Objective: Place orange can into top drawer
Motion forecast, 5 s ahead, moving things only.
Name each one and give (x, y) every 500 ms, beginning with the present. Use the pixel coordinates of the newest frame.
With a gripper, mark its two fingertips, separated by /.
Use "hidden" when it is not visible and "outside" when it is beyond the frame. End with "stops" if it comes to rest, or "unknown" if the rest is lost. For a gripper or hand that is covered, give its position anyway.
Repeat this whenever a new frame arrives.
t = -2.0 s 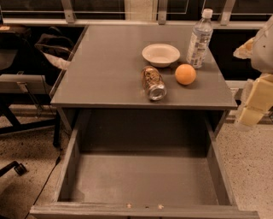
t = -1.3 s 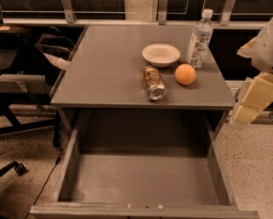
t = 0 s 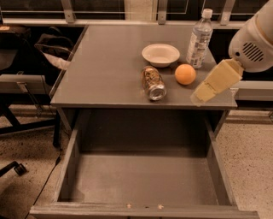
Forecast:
robot gripper: (195, 102)/(244, 56) (192, 98)/(243, 58) (183, 86)/(235, 59) (166, 77)/(220, 61) (151, 74)/(208, 64) (141, 75)/(197, 67) (142, 75)/(197, 70) (133, 75)/(187, 70) (126, 79)/(178, 72) (121, 83)/(172, 76) (118, 86)/(167, 80)

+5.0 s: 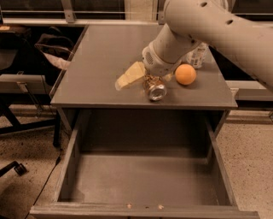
orange can: (154, 83) (154, 83) (150, 83) (146, 84) (144, 84) (146, 83) (152, 77) (164, 85) (175, 101) (185, 118) (189, 124)
robot gripper: (118, 86)/(167, 80) (121, 88)/(165, 82) (126, 89)/(161, 83) (132, 88)/(157, 84) (134, 89)/(155, 84) (137, 87)/(156, 82) (145, 83)/(160, 75) (159, 93)/(170, 79) (174, 111)/(183, 92) (181, 129)/(190, 112) (183, 135)/(193, 119)

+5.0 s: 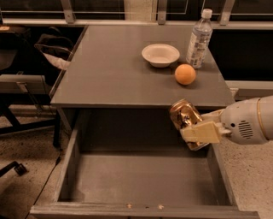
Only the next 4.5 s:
orange can: (189, 124) (188, 129) (183, 140) (179, 150) (175, 161) (172, 169) (171, 170) (170, 171) (171, 175) (173, 180)
robot gripper: (183, 135)/(193, 119) (182, 139)/(192, 124) (176, 151)/(188, 136) (172, 160)/(184, 147) (168, 170)/(180, 158) (165, 177)/(177, 166) (163, 178)/(175, 167) (162, 178)/(175, 167) (157, 181)/(179, 167) (151, 184)/(183, 166)

